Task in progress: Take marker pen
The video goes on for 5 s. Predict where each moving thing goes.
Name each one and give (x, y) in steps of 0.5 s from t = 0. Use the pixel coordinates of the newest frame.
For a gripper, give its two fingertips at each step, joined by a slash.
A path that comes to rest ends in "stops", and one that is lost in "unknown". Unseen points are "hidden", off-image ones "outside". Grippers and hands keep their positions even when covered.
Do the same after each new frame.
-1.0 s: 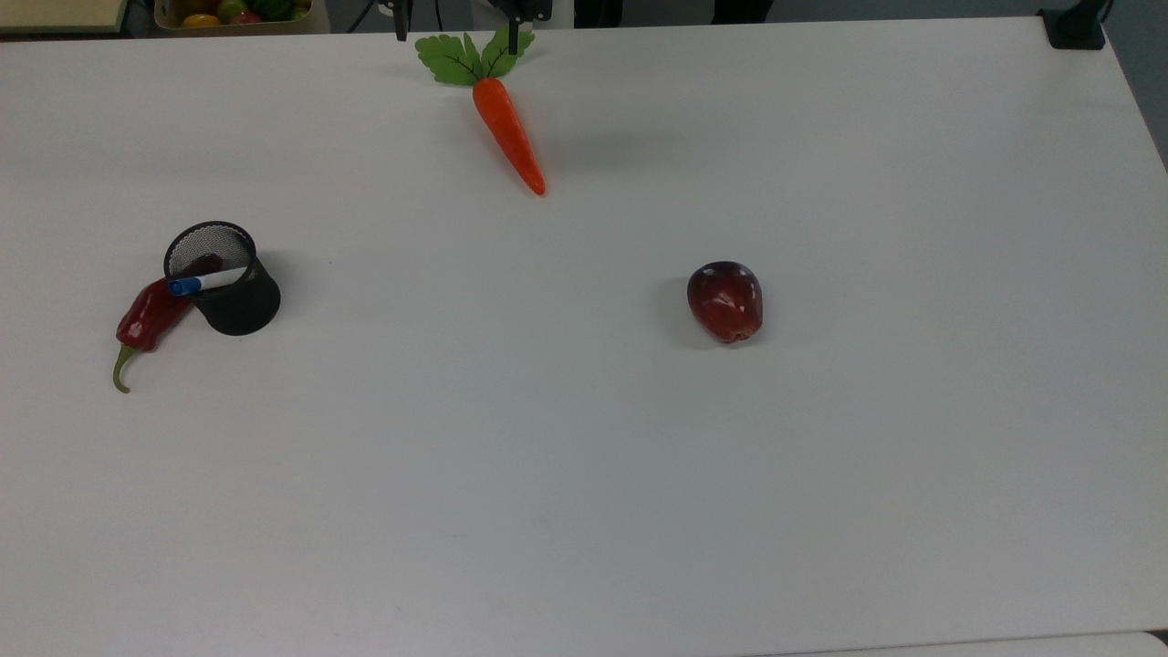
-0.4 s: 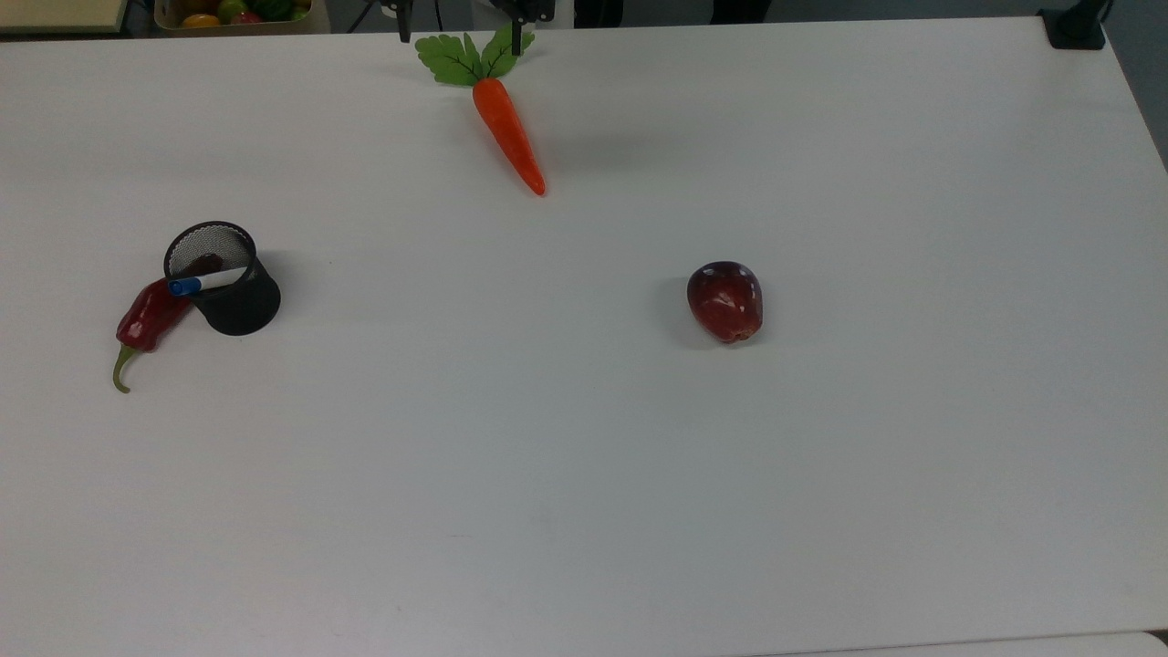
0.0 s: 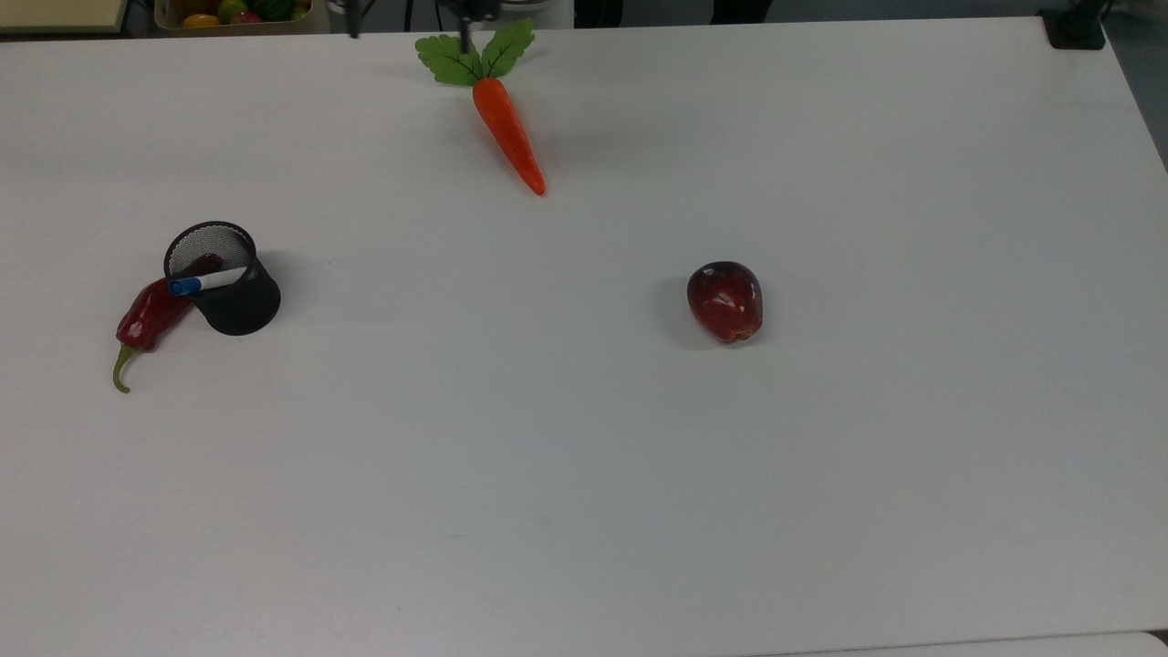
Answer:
white marker pen with blue cap: (212, 279) (212, 279) (212, 279) (212, 279) (212, 279) (208, 279) (193, 274) (152, 239) (212, 250) (383, 259) (482, 229)
gripper: (366, 34)/(466, 47) (236, 77)/(332, 100) (149, 174)/(237, 204) (134, 244)/(213, 272) (165, 287)/(204, 299) (178, 293)/(194, 299) (162, 288)/(179, 293) (109, 238)/(128, 244) (169, 249)/(189, 255) (351, 272)/(370, 275) (480, 245)/(498, 247)

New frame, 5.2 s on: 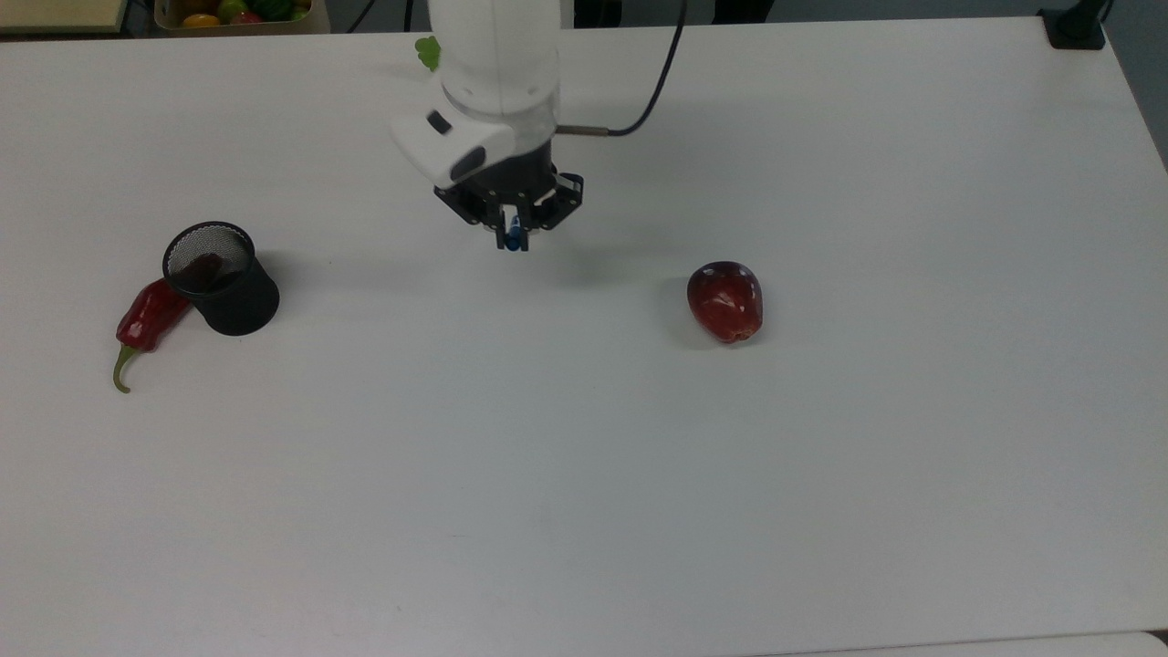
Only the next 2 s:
white marker pen with blue cap: (520, 217) (531, 237) (533, 251) (536, 261) (538, 261)
gripper: (507, 245)/(525, 247) (524, 281)/(540, 282) (508, 280)/(556, 284) (487, 269)/(572, 275) (454, 155)/(549, 164)

